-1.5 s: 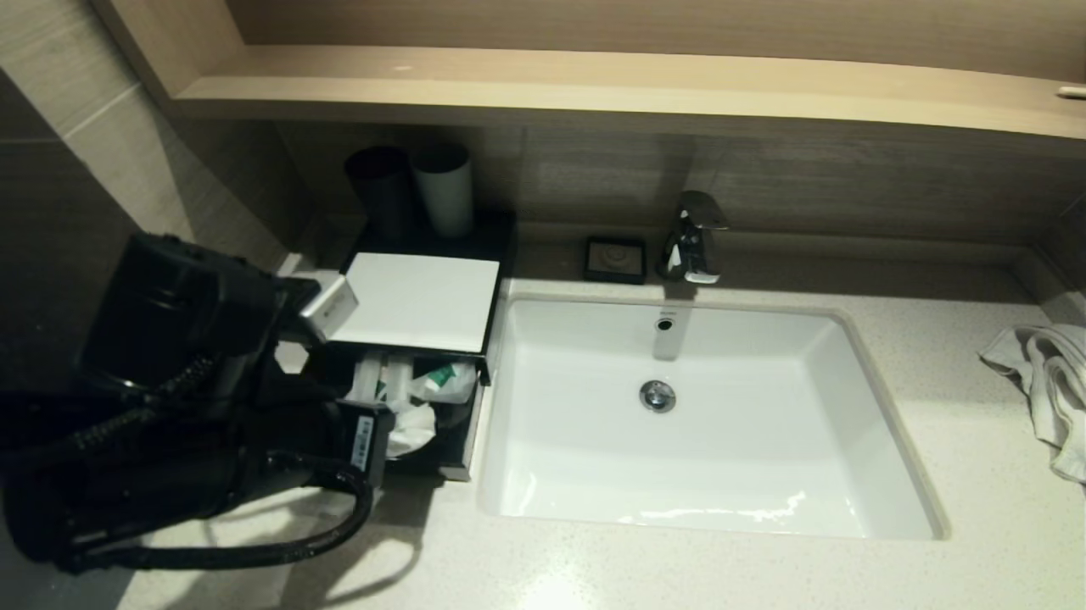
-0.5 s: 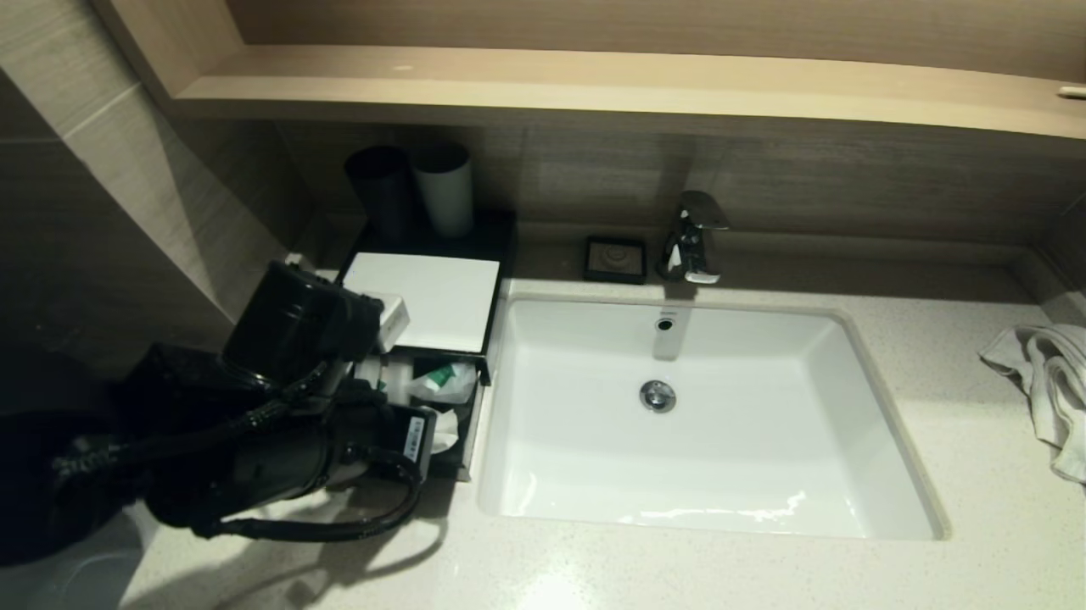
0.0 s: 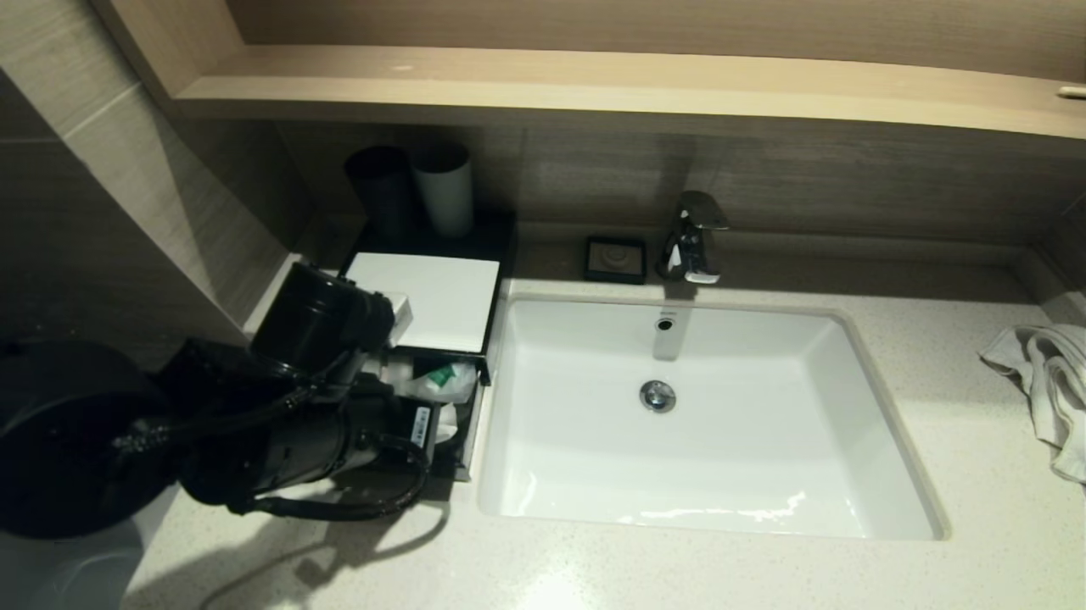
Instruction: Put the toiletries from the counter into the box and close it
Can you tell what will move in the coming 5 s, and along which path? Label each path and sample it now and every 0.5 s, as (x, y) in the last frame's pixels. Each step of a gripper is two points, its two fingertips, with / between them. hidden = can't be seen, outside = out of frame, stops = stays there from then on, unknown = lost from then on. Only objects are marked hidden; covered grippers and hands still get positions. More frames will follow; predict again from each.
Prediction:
small white toiletry packet: (436, 422) (438, 411) (439, 401) stops
robot's left gripper: (416, 414)/(418, 415) (414, 392)/(416, 392) (417, 394)/(419, 395) (423, 391)/(426, 392) (429, 392)/(431, 393) (434, 391)/(436, 391) (425, 384)/(440, 387) (401, 375)/(461, 384) (380, 359)/(458, 369) (381, 378)/(382, 378) (332, 430)/(334, 431)

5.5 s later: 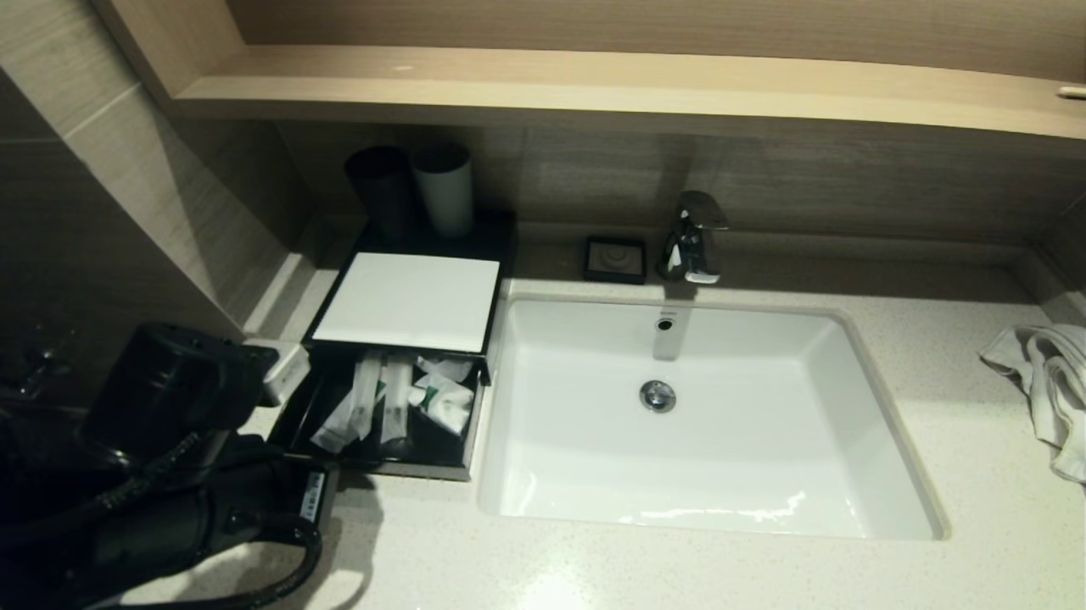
small white toiletry packet: (445, 403) (445, 403) (445, 403) (445, 403) (445, 398) (445, 394) (446, 389) (447, 385) (448, 378) (448, 372) hidden
black box drawer: (380, 412) (380, 412) (380, 412) (380, 412) (382, 407) (385, 396) (388, 385) (391, 375) (396, 360) (399, 351) (402, 341)
robot's left gripper: (318, 469)/(321, 469) (324, 480)/(326, 480) (324, 477)/(326, 478) (325, 471)/(328, 471) (331, 457)/(333, 457) (341, 439)/(344, 440) (347, 426)/(350, 426) (352, 419)/(354, 419) (362, 405)/(364, 405) (367, 398)/(369, 398) (370, 388)/(372, 388)

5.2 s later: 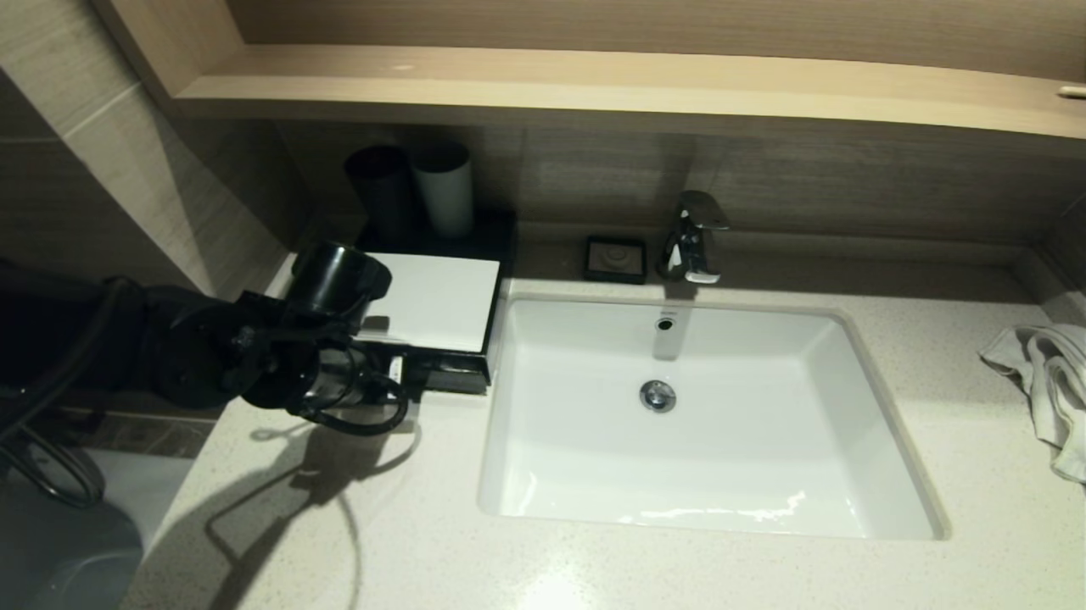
robot's left gripper: (372, 380)/(374, 380) (375, 370)/(377, 370) (376, 365)/(378, 365) (365, 362)/(367, 362) (326, 374)/(329, 374) (295, 377)/(297, 377) (229, 395)/(232, 395) (173, 444)/(176, 444) (133, 464)/(137, 464) (80, 487)/(83, 487) (14, 487)/(18, 487)

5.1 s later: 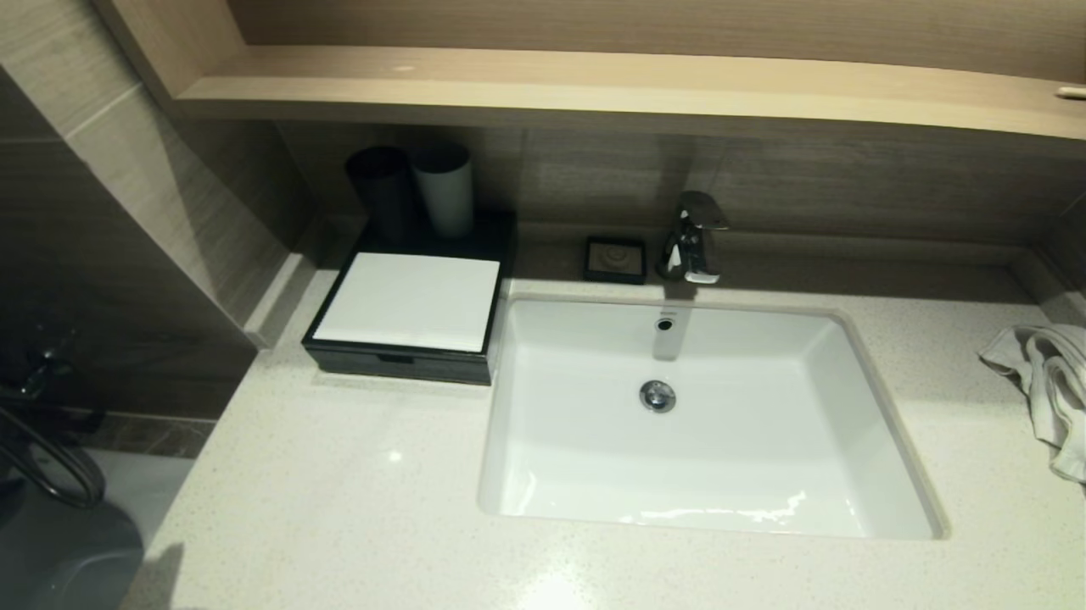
robot's left gripper: (7, 486)/(11, 486) outside outside outside outside outside outside outside outside stops

